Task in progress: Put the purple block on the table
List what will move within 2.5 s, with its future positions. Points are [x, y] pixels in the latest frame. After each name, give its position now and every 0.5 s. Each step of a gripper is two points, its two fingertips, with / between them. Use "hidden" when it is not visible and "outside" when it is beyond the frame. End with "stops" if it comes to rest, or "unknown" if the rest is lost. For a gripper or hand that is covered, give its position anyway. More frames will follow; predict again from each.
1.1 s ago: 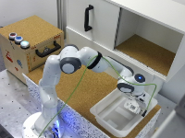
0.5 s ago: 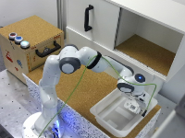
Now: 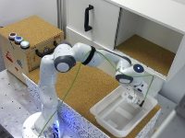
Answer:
gripper: [135, 95]/[131, 92] [125, 83]/[121, 81] [116, 81]/[112, 79] [110, 83]/[106, 81] [109, 84]/[106, 82] [114, 81]/[106, 76]

